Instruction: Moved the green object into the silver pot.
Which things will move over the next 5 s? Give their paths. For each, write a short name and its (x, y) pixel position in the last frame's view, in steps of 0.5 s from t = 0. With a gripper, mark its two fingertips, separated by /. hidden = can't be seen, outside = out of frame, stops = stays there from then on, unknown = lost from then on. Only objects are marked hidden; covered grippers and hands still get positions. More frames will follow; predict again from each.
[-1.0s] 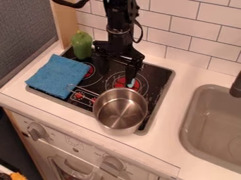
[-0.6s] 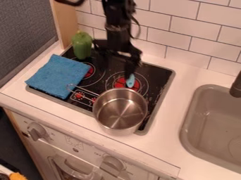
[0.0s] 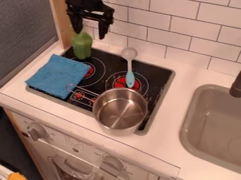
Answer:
green bell pepper: (82, 45) (79, 45) (79, 45) (79, 47) (80, 47) (82, 49) (94, 49) (106, 50) (117, 67) (126, 89) (132, 102)
black robot gripper: (78, 33)/(102, 39) (79, 34)/(101, 40) (74, 30)/(96, 35) (67, 24)/(89, 29) (72, 32)/(85, 35) (77, 39)/(83, 40) (89, 38)/(95, 39) (101, 38)/(108, 39) (112, 54)/(118, 56) (121, 75)/(129, 78) (127, 88)/(136, 91)

